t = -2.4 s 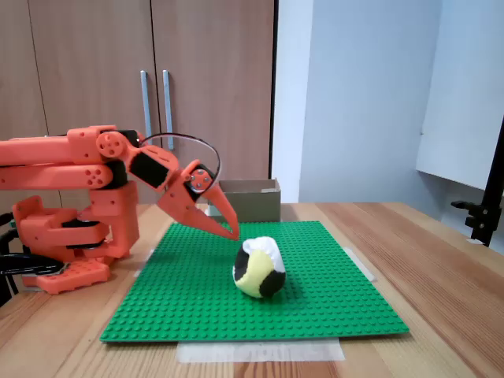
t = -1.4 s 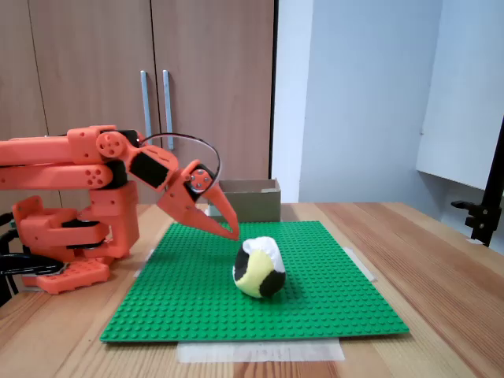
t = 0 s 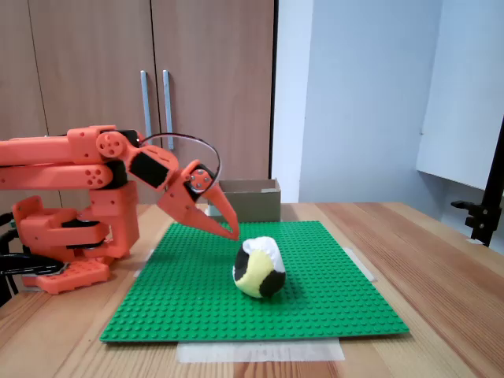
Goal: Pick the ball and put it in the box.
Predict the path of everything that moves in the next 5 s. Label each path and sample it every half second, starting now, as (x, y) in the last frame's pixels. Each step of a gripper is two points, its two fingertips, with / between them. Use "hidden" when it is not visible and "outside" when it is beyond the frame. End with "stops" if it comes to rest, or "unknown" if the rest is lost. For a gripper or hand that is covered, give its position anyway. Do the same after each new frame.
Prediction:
gripper: (241, 248)/(241, 248) (241, 248)/(241, 248) (241, 248)/(241, 248) (241, 248)/(241, 248) (241, 248)/(241, 248) (241, 250)/(241, 250) (237, 243)/(237, 239) (235, 220)/(235, 217) (238, 218)/(240, 212) (224, 236)/(232, 226) (223, 241)/(234, 229)

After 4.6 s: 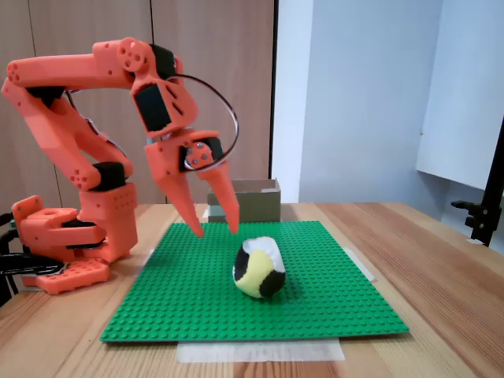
yellow, black and white soft ball: (259, 268) (259, 268) (259, 268) (260, 268) (262, 269) (262, 270) (260, 270) (266, 255) (282, 215) (298, 175) (288, 144)
gripper: (224, 236)/(233, 225) (224, 242)/(235, 229) (218, 258)/(231, 242) (236, 240)/(250, 218) (243, 253)/(255, 228) (257, 265)/(266, 238) (263, 278)/(268, 255) (268, 279)/(268, 269) (292, 247)/(291, 241) (311, 179)/(307, 177) (302, 143)/(296, 142)

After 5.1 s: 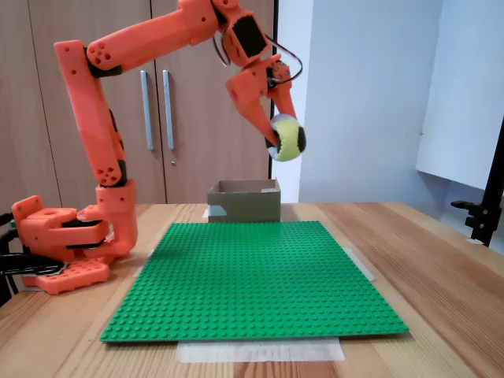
yellow, black and white soft ball: (286, 138) (252, 136) (245, 146) (244, 161) (245, 181) (248, 202) stops
gripper: (297, 140)/(291, 140) (261, 136)/(255, 135) (255, 140)/(248, 139) (249, 156)/(243, 155) (252, 158)/(243, 156) (251, 160)/(240, 158) (277, 142)/(269, 142) (297, 135)/(292, 135) (293, 145)/(290, 144) (276, 170)/(274, 169) (259, 210)/(258, 209)

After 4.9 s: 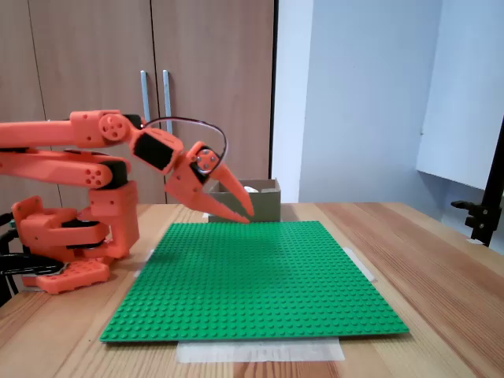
gripper: (262, 205)/(261, 204) (248, 232)/(248, 231) (235, 254)/(235, 254) stops

